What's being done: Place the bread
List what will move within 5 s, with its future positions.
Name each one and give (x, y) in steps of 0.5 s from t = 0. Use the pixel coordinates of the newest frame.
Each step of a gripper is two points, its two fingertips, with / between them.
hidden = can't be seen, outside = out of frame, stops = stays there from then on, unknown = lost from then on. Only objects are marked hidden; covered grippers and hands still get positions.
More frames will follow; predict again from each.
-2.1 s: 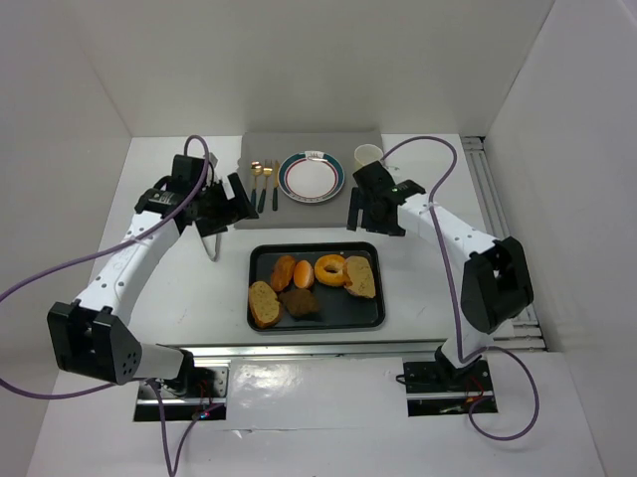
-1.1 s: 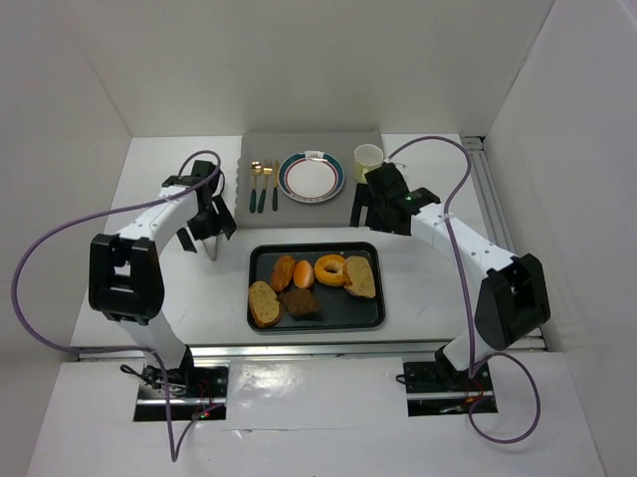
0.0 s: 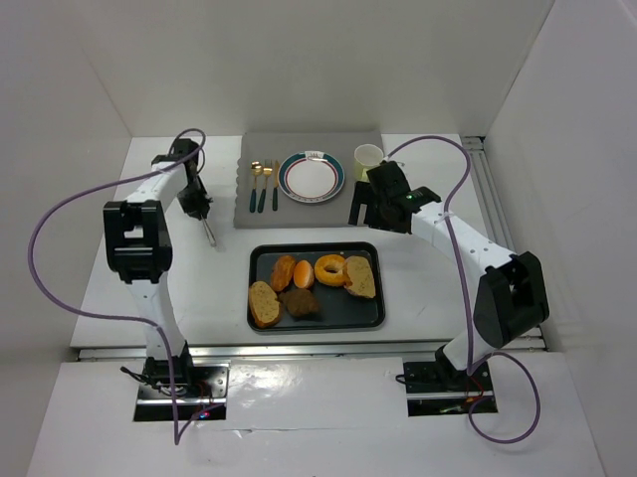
metal tongs: (201, 213) (234, 235) (249, 251) (255, 270) (258, 266) (272, 225) (298, 169) (299, 180) (286, 210) (273, 270) (270, 240)
golden-brown oblong pastry: (283, 272) (283, 272) (283, 272) (283, 272) (283, 260) (293, 218) (313, 162) (317, 177) stops
small orange oval bun: (304, 274) (304, 274) (304, 274) (304, 274) (304, 274) (304, 274) (304, 274) (304, 274) (304, 274) (303, 270) (295, 231)
robot's left gripper: (202, 217)/(204, 216) (248, 222)/(250, 222) (239, 254)/(253, 256) (241, 271)/(261, 274) (253, 281)/(260, 282) (262, 224)/(267, 224) (297, 178)/(302, 178) (289, 181)/(308, 179) (263, 237)/(281, 240) (259, 280)/(280, 283) (268, 290)/(283, 292)
robot's right gripper: (354, 220)/(386, 226) (359, 195)/(392, 202) (369, 187)/(402, 196) (368, 187)/(400, 196) (366, 188)/(398, 197) (365, 189)/(396, 198) (369, 191)/(401, 200) (373, 191)/(405, 201) (370, 193)/(403, 203) (360, 200)/(392, 208) (360, 200)/(392, 208)

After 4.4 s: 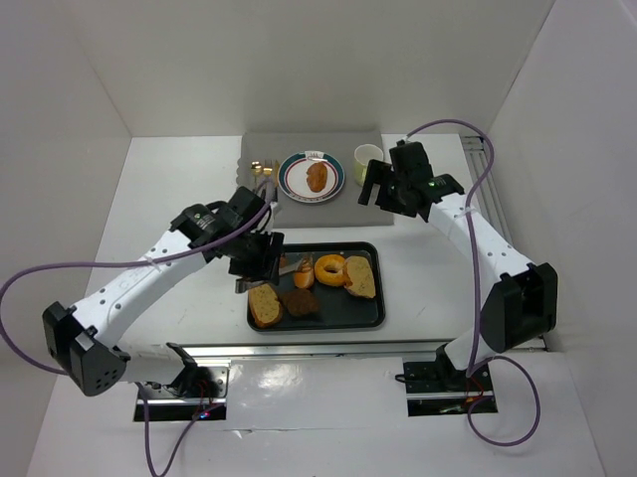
metal tongs: (274, 273) (271, 243) (267, 212) (285, 174) (285, 174) (265, 198) (238, 268) (237, 299) (237, 302) (239, 302) (255, 231)
small orange oval bun: (304, 274) (296, 235) (288, 196) (298, 162) (301, 176) stops
slice of bread: (264, 304) (264, 304) (264, 304) (264, 304) (264, 304) (264, 304) (264, 304) (264, 304) (264, 304) (263, 300) (282, 224)
robot's left gripper: (257, 278)/(278, 281) (266, 289)/(284, 292) (261, 239)/(275, 239) (280, 187)/(294, 185) (278, 189)/(297, 187) (249, 214)/(267, 213) (220, 288)/(238, 286) (229, 306)/(243, 304) (227, 313)/(242, 311) (235, 314)/(240, 313) (249, 257)/(252, 257)
robot's right gripper: (360, 200)/(392, 208) (360, 200)/(392, 208) (360, 200)/(392, 208) (360, 199)/(392, 207) (360, 199)/(392, 207) (360, 199)/(392, 207) (334, 217)/(365, 220) (328, 220)/(360, 222) stops

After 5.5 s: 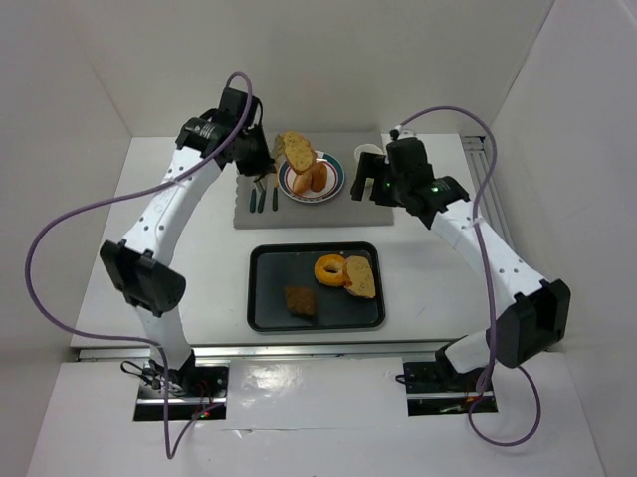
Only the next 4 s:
metal tongs: (270, 164) (279, 163) (287, 167) (282, 169) (262, 182) (213, 188) (191, 191) (194, 210) (194, 210)
slice of bread: (299, 152) (315, 152) (317, 160) stops
robot's left gripper: (271, 171)/(273, 170) (285, 165)/(287, 164) (284, 180)/(296, 174) (280, 173)/(293, 166) (257, 173)/(271, 169) (215, 217)/(231, 215) (188, 212)/(204, 207) (184, 206)/(212, 196) (174, 170)/(207, 159)
robot's right gripper: (352, 190)/(386, 195) (363, 194)/(396, 200) (363, 199)/(397, 205) (363, 199)/(396, 205) (362, 201)/(396, 207) (361, 206)/(394, 213) (365, 205)/(398, 213) (372, 206)/(406, 216) (374, 204)/(408, 213)

